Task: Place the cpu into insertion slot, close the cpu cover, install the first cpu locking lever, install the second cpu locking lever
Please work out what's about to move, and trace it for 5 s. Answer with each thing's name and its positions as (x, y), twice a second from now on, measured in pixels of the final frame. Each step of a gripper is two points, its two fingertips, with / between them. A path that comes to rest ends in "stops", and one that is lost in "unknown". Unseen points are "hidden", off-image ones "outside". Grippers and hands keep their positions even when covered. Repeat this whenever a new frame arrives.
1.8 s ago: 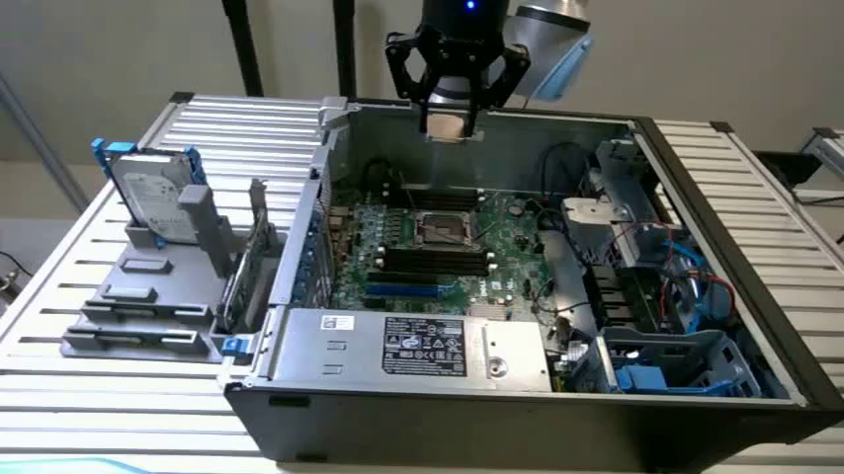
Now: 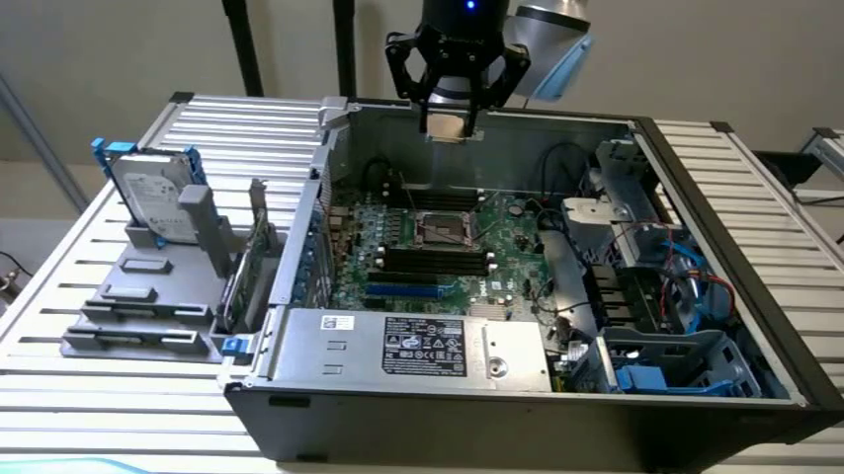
square silver CPU chip: (446, 128) (447, 128) (451, 129) (453, 131) (454, 134) (454, 137) (454, 140) (454, 143) (454, 147) (454, 151) (454, 155)
gripper: (464, 133)/(425, 129) (464, 133)/(425, 130) (470, 134)/(431, 130) (471, 136)/(433, 130) (472, 139)/(434, 132) (472, 144)/(435, 135) (472, 148)/(436, 138) (472, 152)/(437, 140) (472, 156)/(438, 143) (472, 161)/(440, 146) (471, 165)/(441, 149)

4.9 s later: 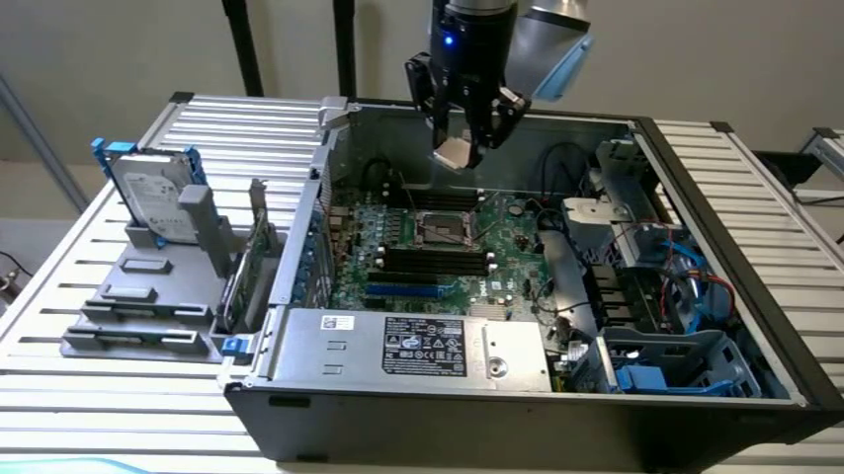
gripper: (472, 164)/(441, 148) (471, 168)/(442, 151) (471, 172)/(443, 154) (470, 176)/(445, 156) (469, 179)/(446, 159) (468, 181)/(448, 159) (467, 182)/(450, 160) (467, 183)/(452, 160) stops

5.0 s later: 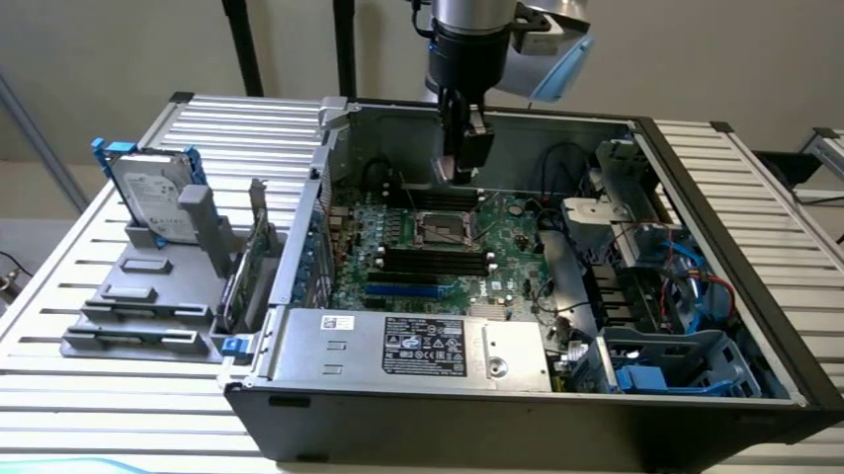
square silver CPU chip: (452, 169) (452, 169) (453, 169) (453, 171) (455, 172) (456, 175) (457, 177) (456, 183) (455, 188) (454, 193) (453, 198)
gripper: (461, 183)/(452, 160) (459, 183)/(450, 160) (458, 184)/(451, 161) (457, 186)/(452, 163) (455, 188)/(453, 165) (455, 189)/(454, 167) (458, 191)/(457, 168) (457, 195)/(457, 172) (456, 201)/(456, 178) (455, 206)/(455, 183) (454, 211)/(454, 188)

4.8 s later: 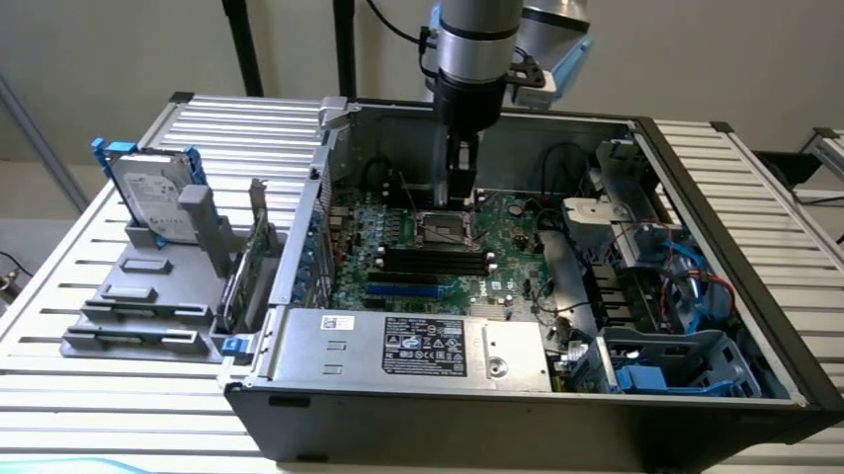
square silver CPU chip: (454, 196) (452, 200) (450, 204) (447, 209) (446, 212) (446, 214) (446, 217) stops
gripper: (454, 209)/(454, 186) (453, 213)/(453, 190) (451, 217)/(451, 194) (449, 220)/(449, 197) (448, 223)/(448, 200) (447, 226)/(447, 203) (447, 230)/(446, 206) stops

